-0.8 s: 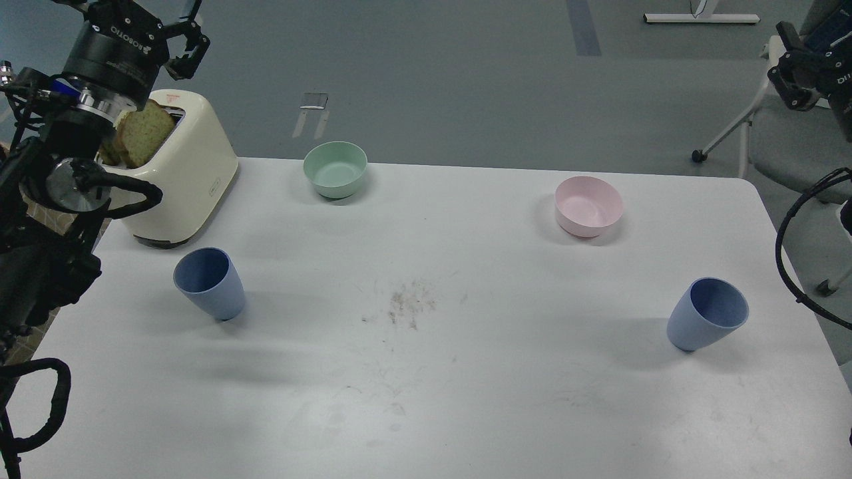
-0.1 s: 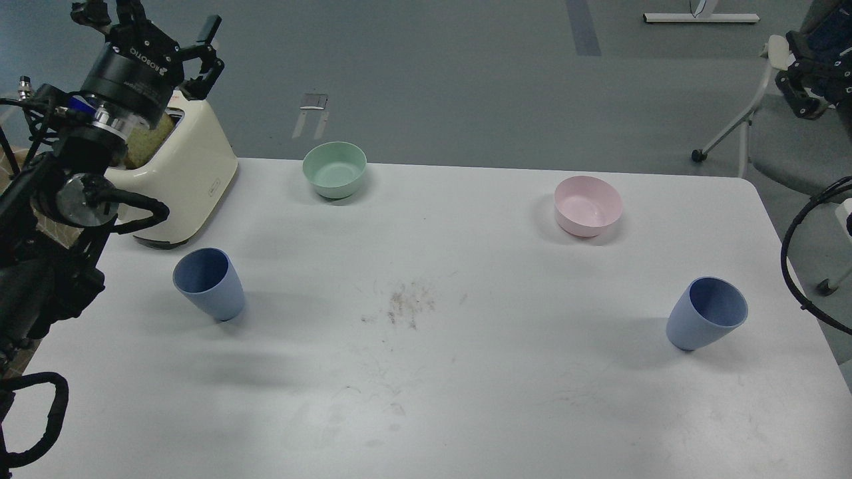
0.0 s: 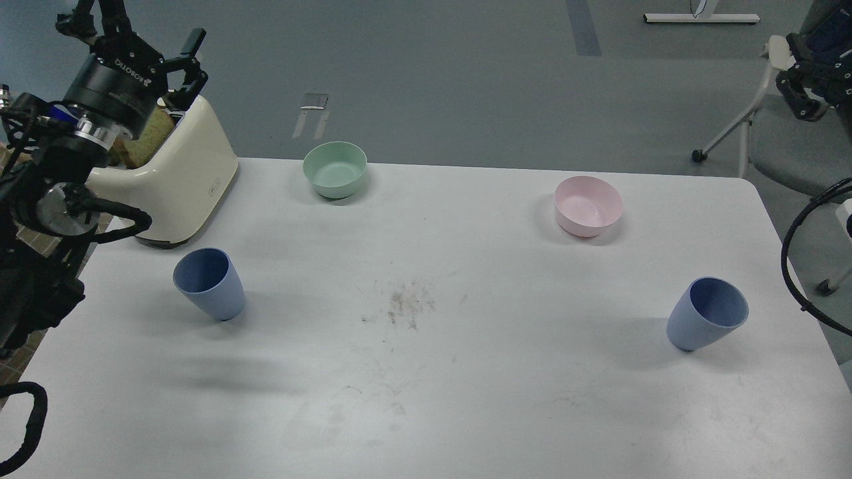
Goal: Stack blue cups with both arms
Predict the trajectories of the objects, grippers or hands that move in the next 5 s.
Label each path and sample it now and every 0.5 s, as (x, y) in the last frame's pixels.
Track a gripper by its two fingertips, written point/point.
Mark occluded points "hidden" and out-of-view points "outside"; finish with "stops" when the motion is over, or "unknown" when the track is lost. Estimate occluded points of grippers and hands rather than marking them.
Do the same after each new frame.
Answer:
blue cup: (210, 283) (210, 283) (210, 283) (210, 283) (210, 283) (228, 255) (367, 247) (432, 282) (427, 292) stops
robot's left gripper: outside/(200, 24) outside/(159, 31) (228, 161)/(199, 156) (219, 241)/(189, 225) (203, 263)/(191, 257) (204, 242)/(204, 242) (358, 201)/(358, 201) (439, 264)/(439, 264) (427, 274)/(416, 258) (435, 269)/(411, 235) outside/(336, 23)
robot's right gripper: outside/(802, 27) outside/(833, 33) outside/(844, 37) outside/(832, 50) outside/(828, 49) outside/(828, 62) outside outside outside outside outside

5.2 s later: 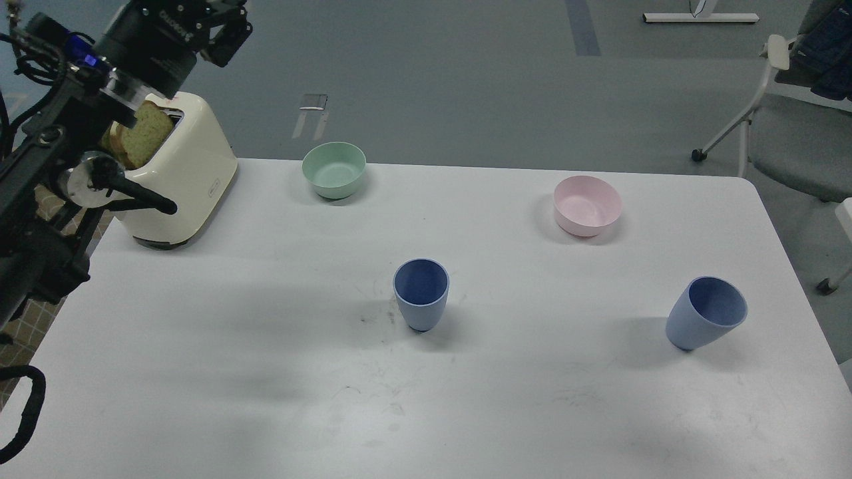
blue cup: (706, 314) (706, 314) (705, 314) (705, 313) (704, 313) (713, 204) (516, 96) (473, 179) (445, 242) (436, 255) (417, 276)
robot's left gripper: outside outside/(161, 22) outside/(188, 46) outside/(210, 39) outside/(206, 13) outside outside/(204, 16) outside/(198, 3) stops
robot's right gripper: outside (804, 148)/(847, 172) (745, 256)/(794, 269) (724, 292)/(757, 297) (737, 296)/(737, 296) (756, 199)/(756, 199) (555, 68)/(555, 68) (472, 178)/(472, 178) (463, 216)/(463, 216) (453, 229)/(453, 229) (430, 246)/(453, 231)

